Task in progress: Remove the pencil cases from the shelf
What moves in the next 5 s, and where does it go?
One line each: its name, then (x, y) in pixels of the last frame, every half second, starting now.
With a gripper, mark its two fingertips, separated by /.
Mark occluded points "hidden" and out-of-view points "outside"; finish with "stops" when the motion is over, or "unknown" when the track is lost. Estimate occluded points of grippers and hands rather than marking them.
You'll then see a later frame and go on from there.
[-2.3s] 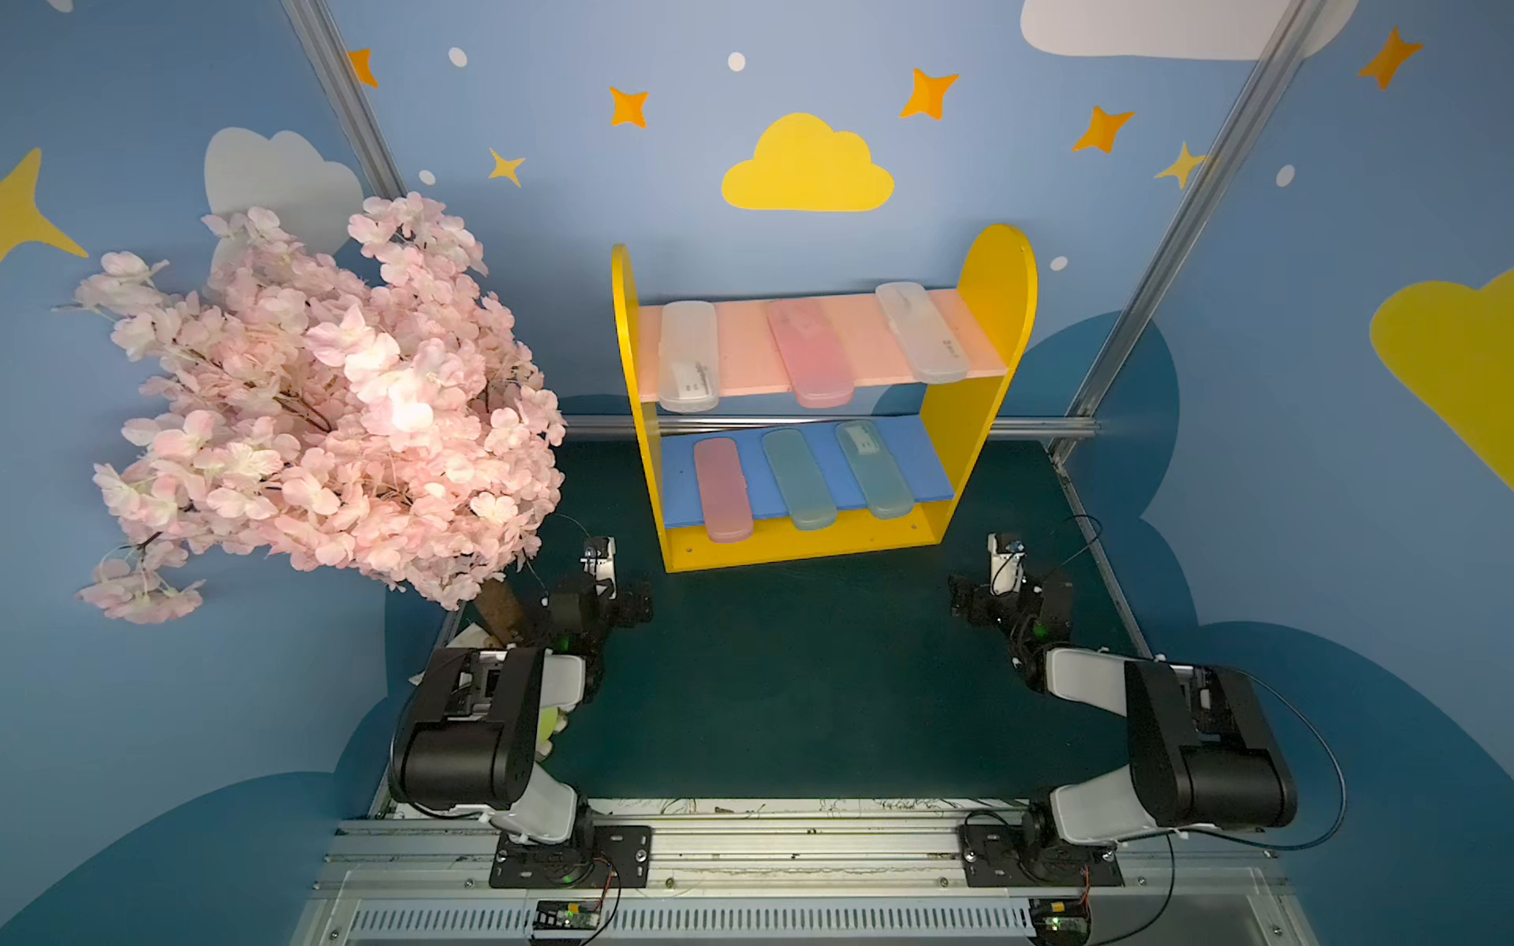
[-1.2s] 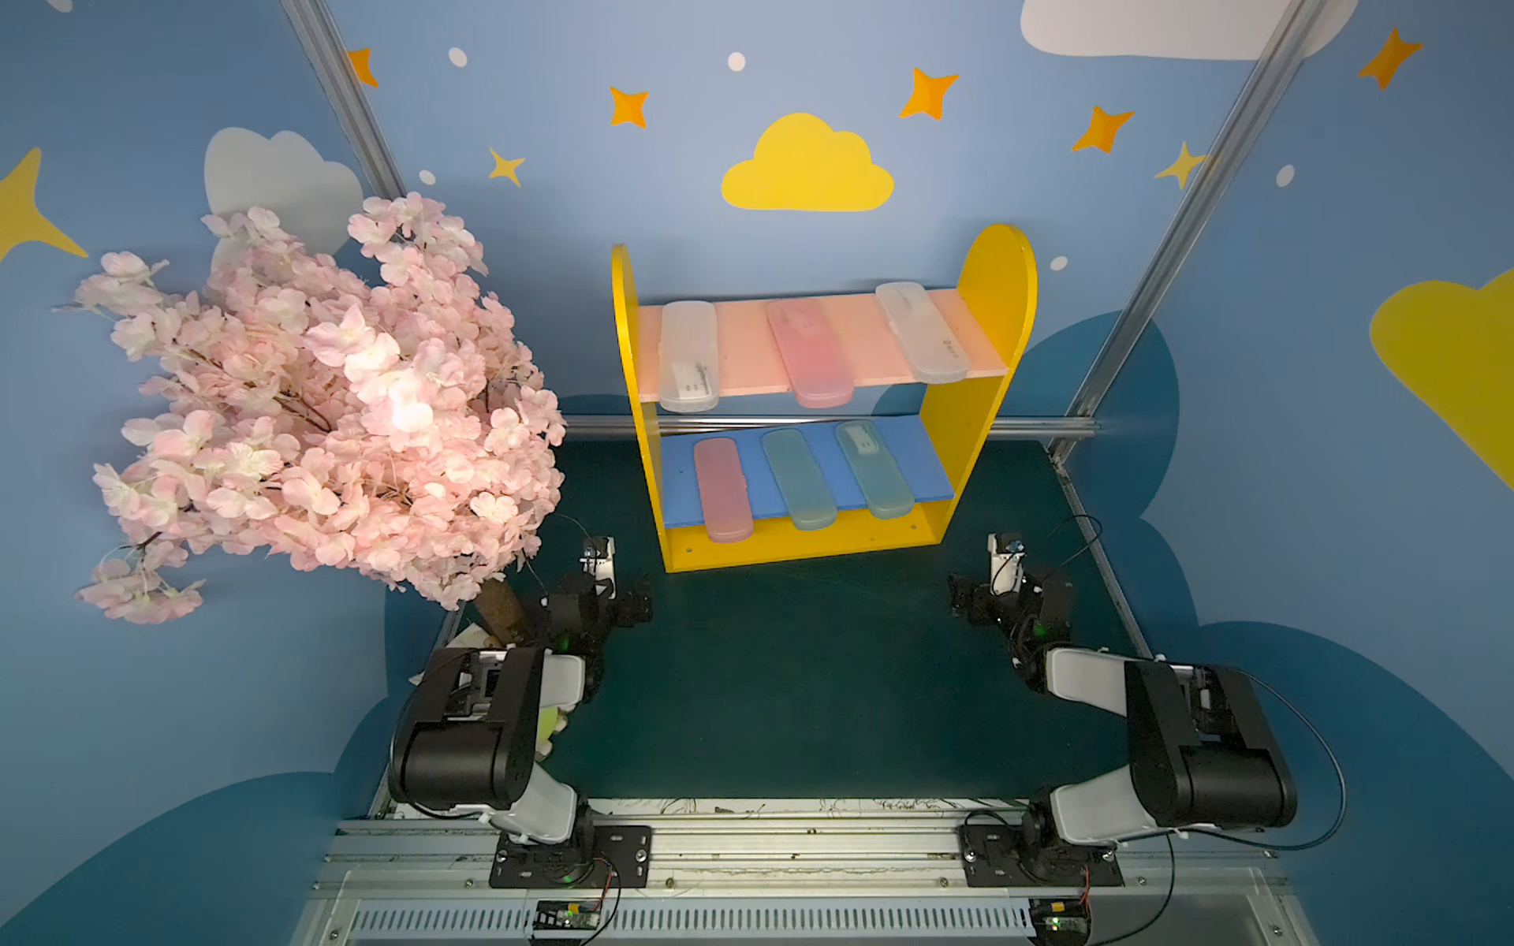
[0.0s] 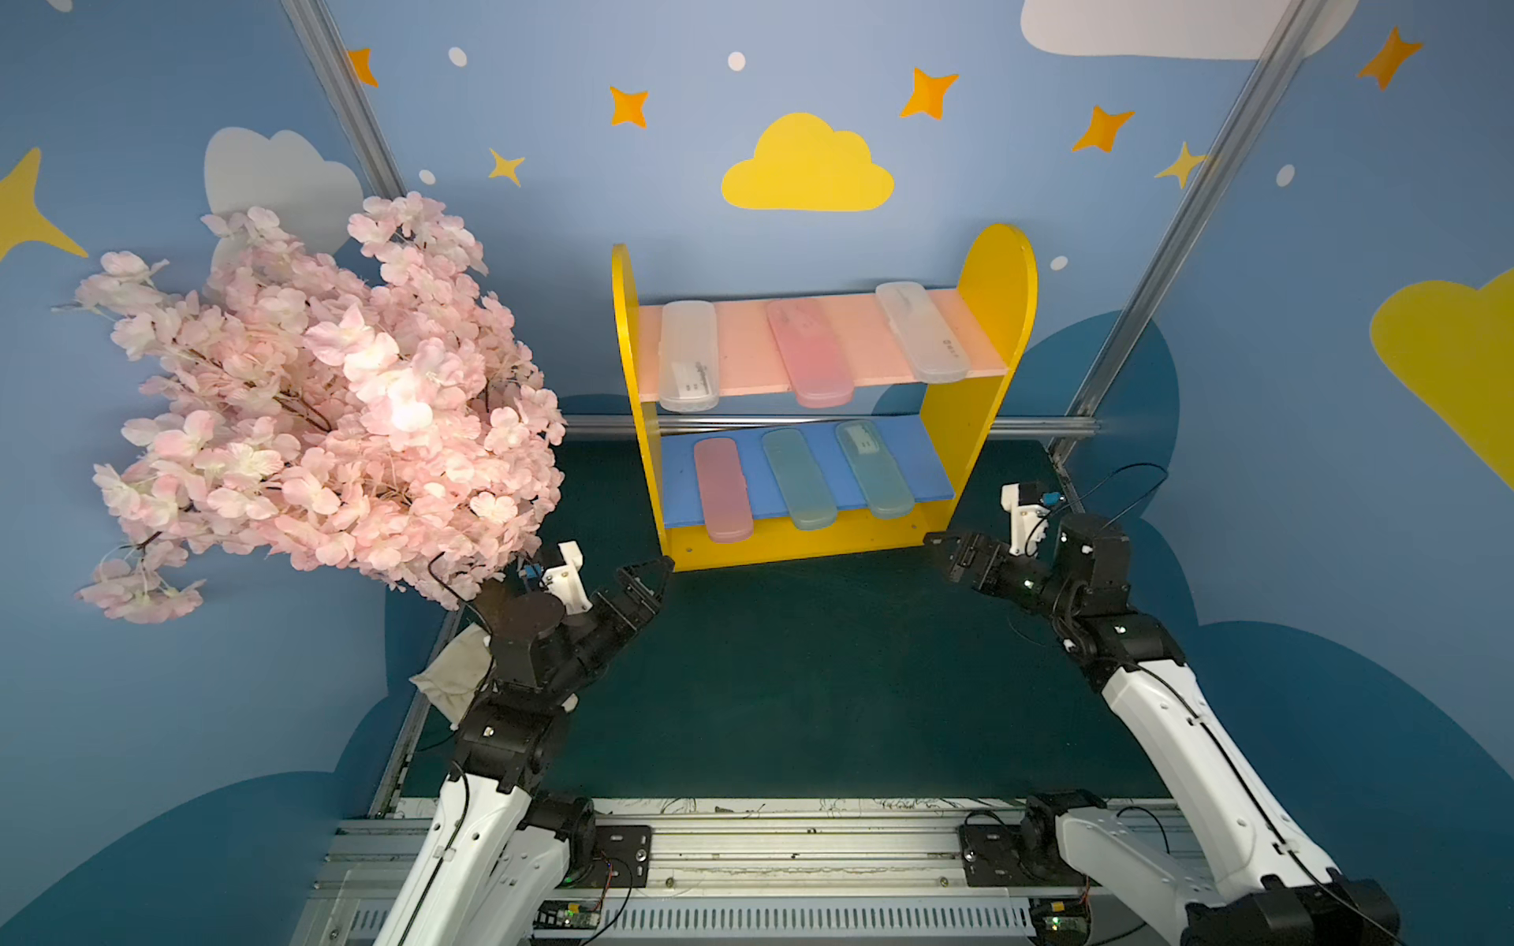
clear pencil case: (688, 355) (688, 355) (688, 355) (688, 355) (688, 355) (689, 354) (690, 353) (700, 361) (749, 404) (797, 448) (832, 468)
left gripper: (669, 558)/(665, 584) (690, 468)/(685, 500) (700, 410)/(696, 445) (695, 401)/(692, 435) (689, 391)/(688, 425) (686, 385)/(686, 415) (688, 384)/(688, 405) (696, 394)/(695, 408) (732, 446)/(730, 459) (769, 498)/(764, 510) (797, 523)/(792, 535)
right gripper: (925, 537)/(925, 558) (900, 537)/(901, 561) (887, 536)/(889, 563) (891, 535)/(894, 562) (896, 533)/(898, 561) (901, 532)/(903, 561) (905, 532)/(906, 561) (907, 533)/(907, 561) (901, 536)/(902, 562) (895, 539)/(898, 563) (888, 521)/(890, 547)

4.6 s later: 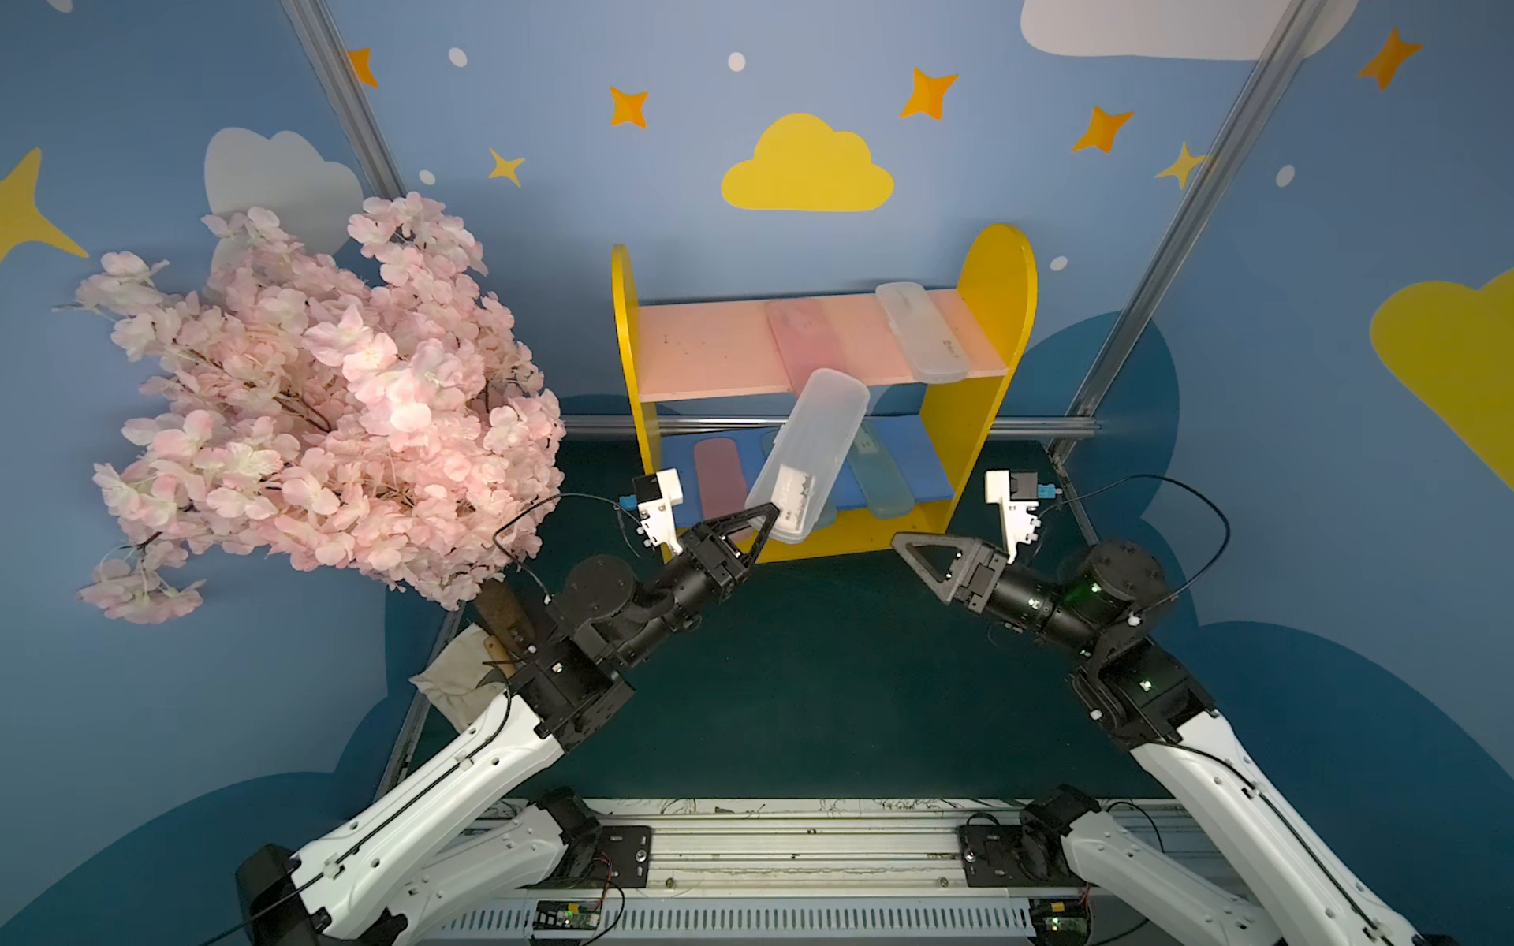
clear pencil case: (807, 456) (838, 471) (863, 484) (862, 487) (844, 531) (792, 585) (725, 627) (670, 660) stops
left gripper: (776, 508)/(771, 520) (802, 527)/(797, 539) (824, 542)/(819, 554) (826, 544)/(819, 559) (777, 554)/(772, 580) (724, 570)/(721, 604) (688, 586)/(688, 620) (661, 599)/(663, 634) (666, 600)/(667, 637) (681, 603)/(680, 639) (712, 588)/(708, 623)
right gripper: (894, 539)/(897, 563) (886, 517)/(889, 543) (878, 497)/(881, 524) (870, 492)/(873, 511) (851, 534)/(854, 547) (798, 586)/(801, 597) (729, 624)/(733, 635) (674, 654)/(678, 664) (671, 650)/(676, 663) (681, 644)/(686, 661) (726, 624)/(729, 646)

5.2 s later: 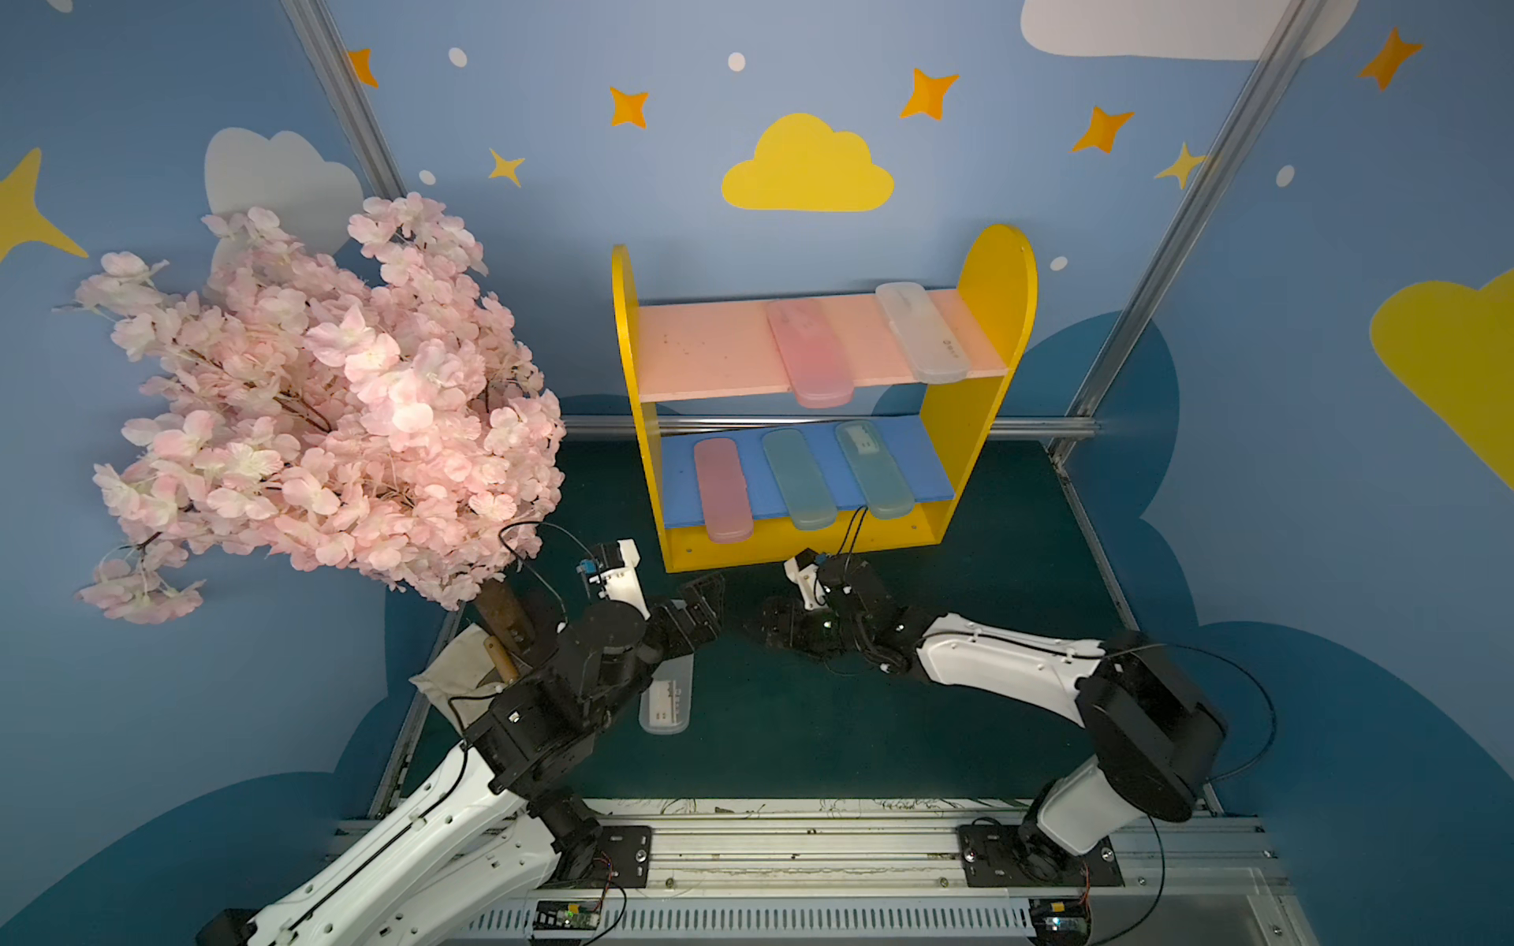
pink pencil case: (809, 352) (809, 352) (809, 352) (809, 352) (809, 352) (811, 349) (810, 361) (804, 416) (796, 489) (816, 504) (831, 511)
left gripper: (724, 577)/(719, 613) (782, 488)/(774, 524) (815, 407)/(808, 445) (818, 380)/(811, 417) (818, 375)/(811, 410) (818, 374)/(813, 394) (810, 393)/(807, 408) (793, 455)/(790, 468) (774, 536)/(769, 548) (787, 559)/(783, 571) (800, 568)/(795, 580)
right gripper: (748, 613)/(750, 636) (817, 601)/(818, 627) (870, 599)/(870, 626) (888, 594)/(888, 622) (891, 596)/(891, 624) (896, 594)/(896, 624) (900, 598)/(900, 629) (887, 589)/(888, 619) (864, 570)/(866, 599) (858, 543)/(860, 572) (856, 526)/(859, 551)

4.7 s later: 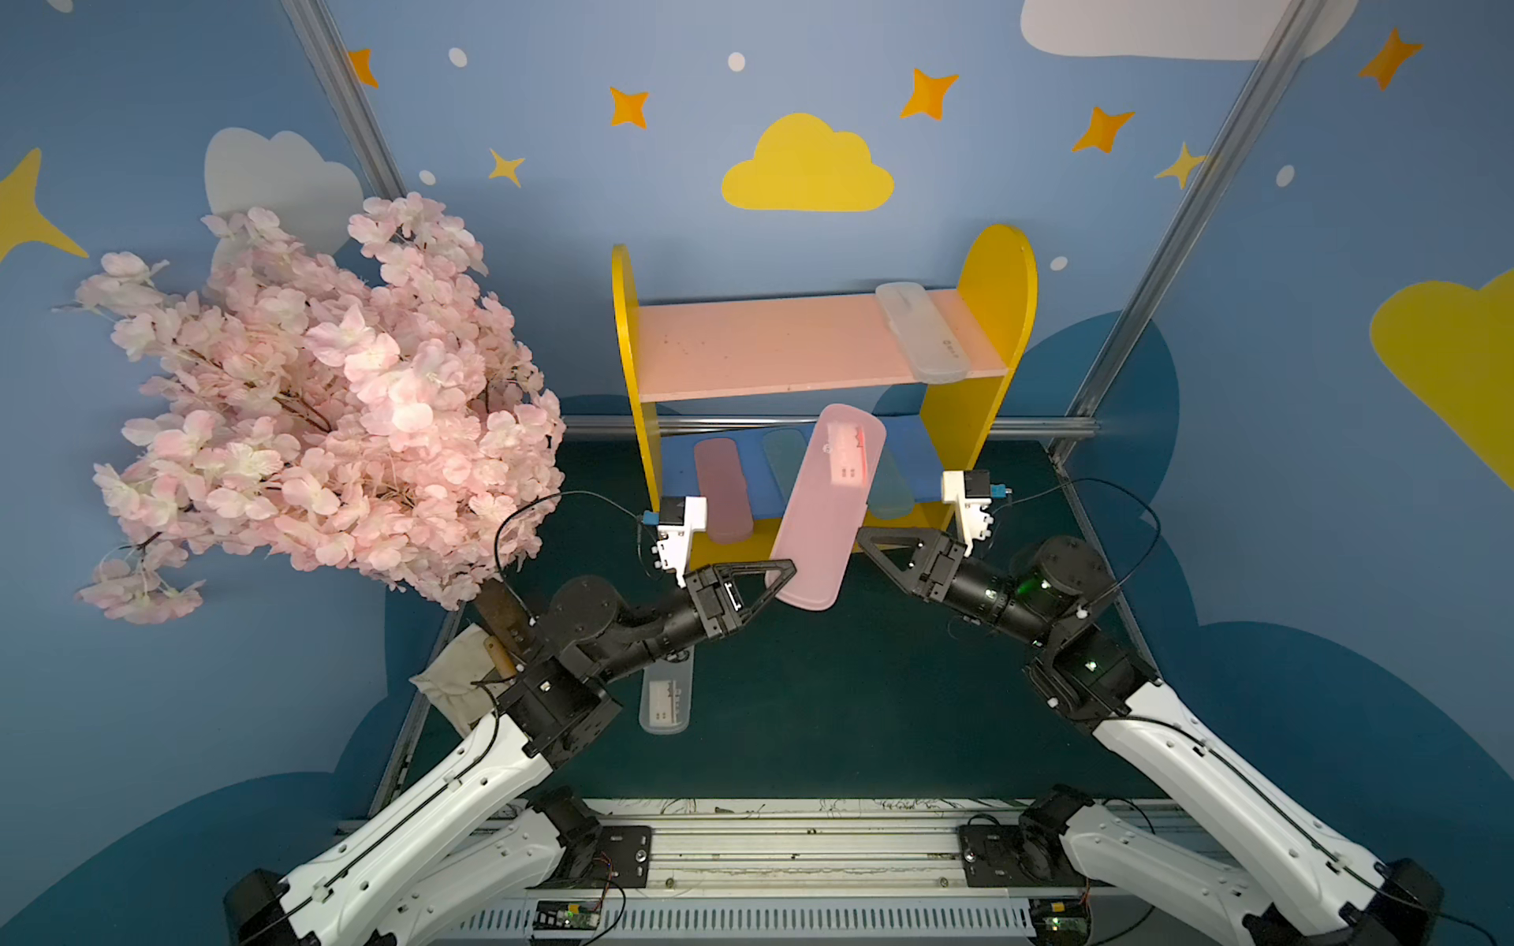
pink pencil case: (826, 506) (835, 514) (845, 521) (843, 534) (831, 561) (788, 636) (749, 653) (726, 662) (717, 665) stops
left gripper: (795, 565)/(790, 577) (803, 571)/(798, 582) (812, 576)/(805, 588) (802, 571)/(795, 591) (780, 568)/(774, 597) (732, 581)/(727, 614) (719, 590)/(714, 623) (712, 595)/(707, 628) (708, 597)/(704, 631) (712, 595)/(708, 628) (751, 568)/(745, 601)
right gripper: (856, 532)/(859, 561) (856, 522)/(859, 544) (856, 513)/(859, 528) (852, 523)/(854, 536) (837, 549)/(839, 561) (786, 620)/(789, 632) (747, 636)/(749, 646) (724, 645)/(726, 655) (715, 645)/(717, 656) (712, 640)/(716, 657) (749, 626)/(752, 647)

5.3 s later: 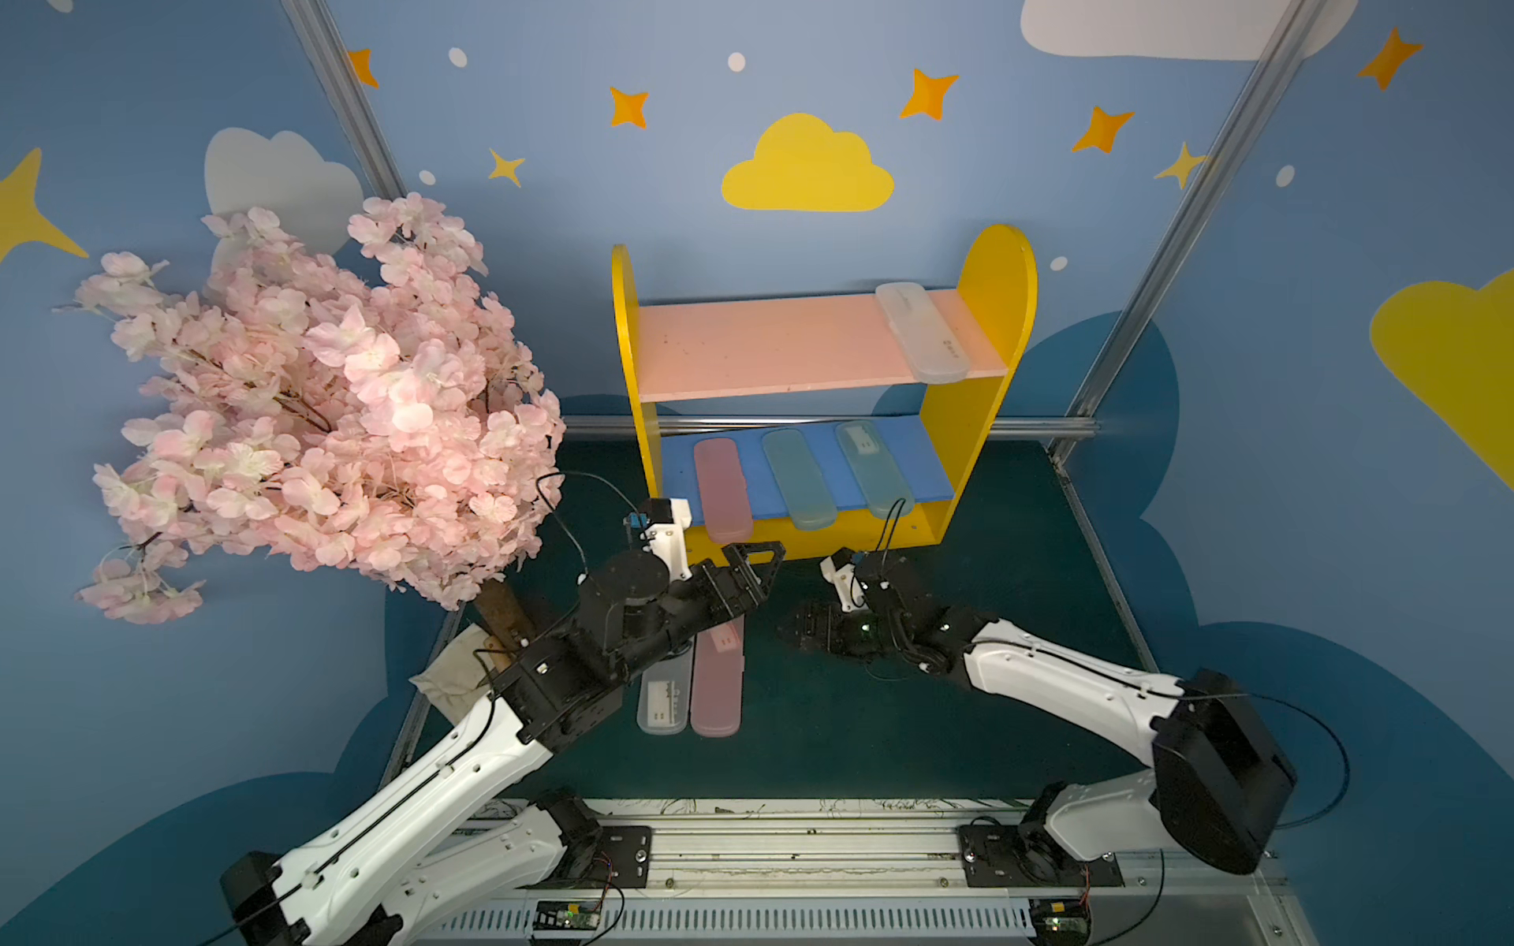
left gripper: (781, 546)/(774, 579) (858, 460)/(847, 495) (914, 398)/(902, 435) (946, 366)/(936, 401) (951, 360)/(942, 395) (943, 353)/(936, 387) (939, 356)/(935, 383) (940, 359)/(938, 374) (945, 359)/(942, 373) (953, 359)/(948, 373) (944, 383)/(939, 395)
right gripper: (778, 615)/(781, 639) (872, 602)/(872, 630) (926, 593)/(926, 623) (964, 593)/(961, 626) (989, 599)/(984, 632) (1001, 602)/(993, 635) (1001, 605)/(993, 639) (1001, 605)/(993, 639) (1000, 605)/(993, 639) (994, 606)/(989, 639) (985, 605)/(981, 639)

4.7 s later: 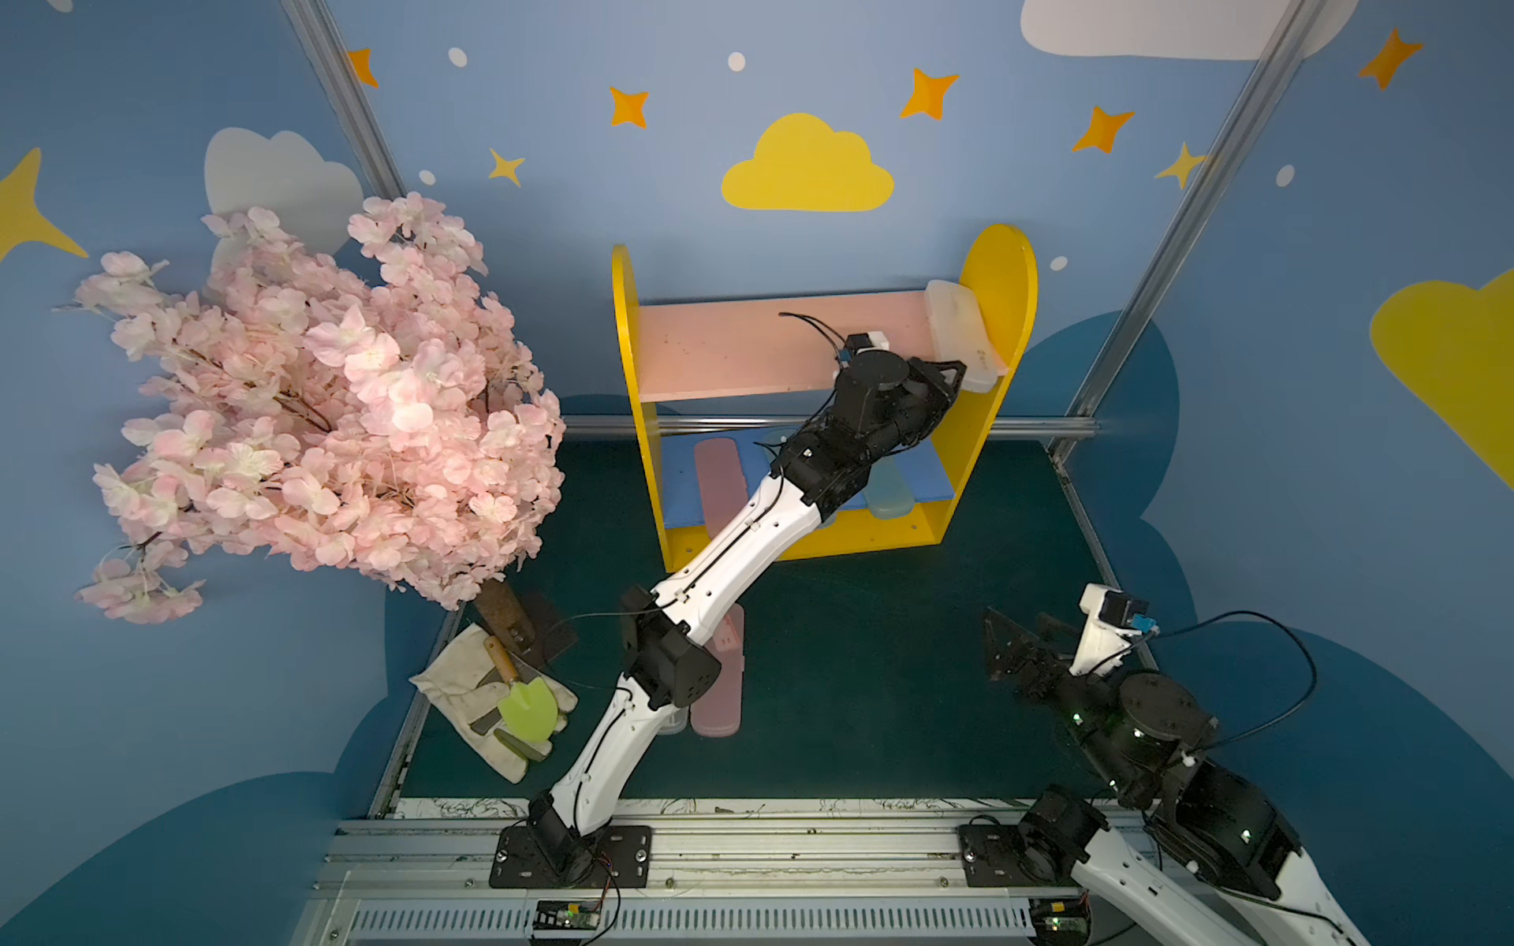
clear pencil case: (960, 336) (937, 355) (858, 434) (813, 486) (809, 498) (813, 498) (816, 523) (813, 591) (792, 645) (778, 662) (766, 663)
left gripper: (965, 364)/(960, 378) (930, 395)/(925, 407) (846, 482)/(841, 494) (795, 540)/(790, 552) (787, 555)/(782, 567) (789, 557)/(784, 570) (770, 559)/(765, 583) (738, 576)/(733, 608) (720, 598)/(716, 631) (700, 605)/(697, 640) (696, 605)/(693, 641)
right gripper: (989, 608)/(984, 641) (982, 603)/(979, 639) (932, 577)/(931, 611) (879, 537)/(880, 569) (839, 506)/(843, 531) (824, 498)/(827, 513) (822, 523)/(825, 535) (814, 589)/(817, 600) (789, 643)/(792, 652) (774, 659)/(776, 669) (764, 658)/(766, 670)

